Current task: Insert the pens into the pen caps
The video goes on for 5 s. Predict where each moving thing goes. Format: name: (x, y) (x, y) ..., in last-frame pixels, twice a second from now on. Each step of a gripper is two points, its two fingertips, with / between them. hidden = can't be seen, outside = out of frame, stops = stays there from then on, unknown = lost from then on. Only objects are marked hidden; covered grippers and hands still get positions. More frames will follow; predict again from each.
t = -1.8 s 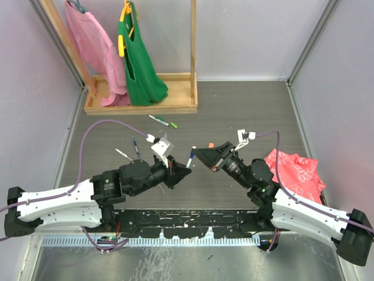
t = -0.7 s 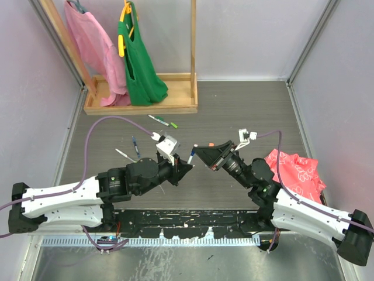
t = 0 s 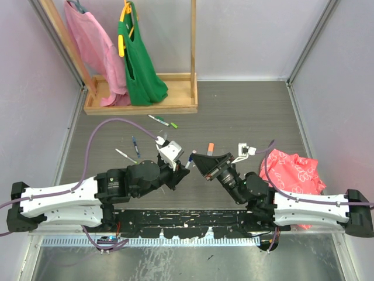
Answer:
white pen with blue cap: (189, 162) (192, 161) (195, 160) (194, 152) (187, 148) (174, 154) (174, 158) (185, 157) (191, 152) hidden (200, 152)
robot's left gripper: (187, 165)/(188, 166) (184, 170)/(185, 171) (193, 165)/(194, 166) (196, 159)/(197, 160) (189, 152)/(190, 153) (178, 162)/(179, 163) (170, 165)/(171, 166) (185, 165)/(186, 166) (193, 158)/(194, 159) (197, 155)/(198, 155) (198, 154)/(200, 155)
robot's right gripper: (189, 157)/(191, 157) (188, 163)/(189, 163) (194, 156)/(196, 155) (196, 153)/(200, 150) (200, 154)/(207, 149) (185, 162)/(200, 155) (197, 154)/(215, 150) (212, 162)/(230, 164) (222, 159)/(240, 164) (224, 161)/(242, 166) (223, 163)/(242, 167)

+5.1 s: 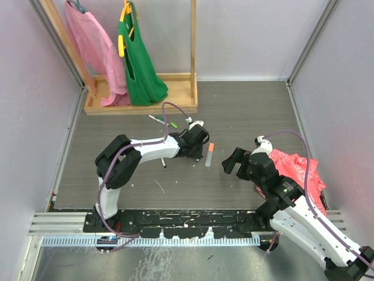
white pen with black tip: (161, 156) (161, 156) (161, 156) (161, 156) hidden (161, 156) (161, 156) (161, 156) (161, 156) (157, 153) (154, 151)
robot's left gripper: (198, 155)/(200, 155) (198, 155)/(202, 156) (197, 152)/(202, 152) (184, 142)/(192, 143) (153, 154)/(169, 155) (139, 165)/(159, 163) (147, 163)/(163, 161) (155, 160)/(167, 159) (156, 159)/(165, 157) (156, 159)/(159, 158) (148, 159)/(150, 159)

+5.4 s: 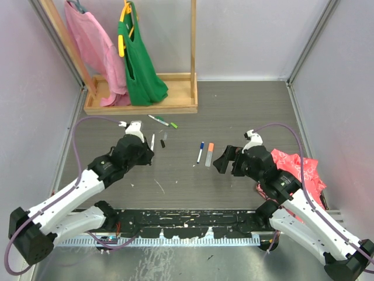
white pen with black tip: (152, 149) (168, 159) (182, 167) (186, 167) (190, 172) (192, 174) (191, 176) (190, 176) (189, 174) (158, 172) (125, 169)
robot's left gripper: (150, 153)/(152, 153) (166, 163)/(168, 164) (180, 171)/(182, 172) (183, 171)/(185, 171) (189, 175)/(191, 176) (189, 175)/(193, 177) (190, 173)/(194, 175) (192, 174)/(194, 175) (190, 174)/(192, 174) (166, 169)/(168, 170) (128, 168)/(130, 168)
robot's right gripper: (214, 163)/(232, 164) (203, 156)/(213, 160) (190, 161)/(198, 165) (187, 162)/(192, 165) (189, 163)/(193, 165) (191, 165)/(193, 166) (189, 167)/(190, 168) (189, 167)/(190, 167) (188, 166)/(190, 167) (193, 161)/(200, 162) (201, 163)/(211, 162)

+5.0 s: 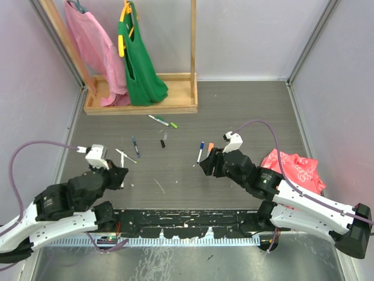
white pen with black tip: (122, 169) (113, 168) (123, 168) (131, 166) (131, 158) (129, 158) (125, 159) stops
robot's left gripper: (125, 168)/(127, 169) (116, 167)/(117, 167) (126, 168)/(128, 168) (133, 166)/(135, 167) (133, 159)/(135, 159) (130, 158)/(132, 159) (128, 159)/(130, 160) stops
robot's right gripper: (201, 163)/(211, 162) (189, 160)/(201, 157) (170, 156)/(182, 152) (167, 149)/(179, 146) (164, 146)/(174, 144) (158, 143)/(165, 141) (160, 144)/(166, 142) (159, 143)/(164, 142) (161, 144)/(164, 143) (161, 143)/(164, 142) (166, 147)/(169, 146)

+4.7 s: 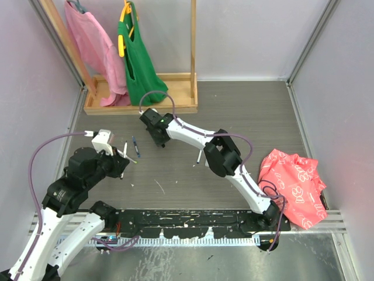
black pen cap: (162, 143) hidden hidden hidden hidden hidden hidden hidden (189, 172) hidden hidden
robot's right gripper: (160, 144)/(163, 143) (178, 152)/(181, 151) (202, 178)/(205, 177) (207, 184)/(209, 184) (206, 185)/(210, 184) (206, 185)/(209, 184) (207, 183)/(210, 182) (201, 172)/(204, 171) (190, 174)/(191, 171) (189, 186)/(188, 183) (190, 193)/(189, 191)

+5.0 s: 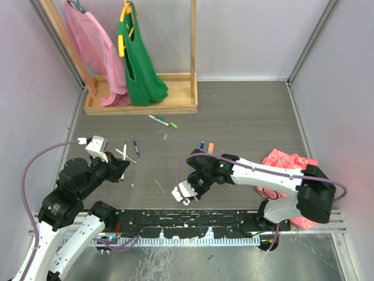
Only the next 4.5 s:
robot's right gripper: (190, 193)/(189, 191) (190, 193)/(188, 191) (191, 194)/(187, 190) (186, 193)/(180, 185) (184, 188)/(187, 176) (190, 168)/(201, 163) (186, 178)/(201, 181) (182, 180)/(197, 187) (182, 185)/(196, 191) (187, 187)/(194, 191)

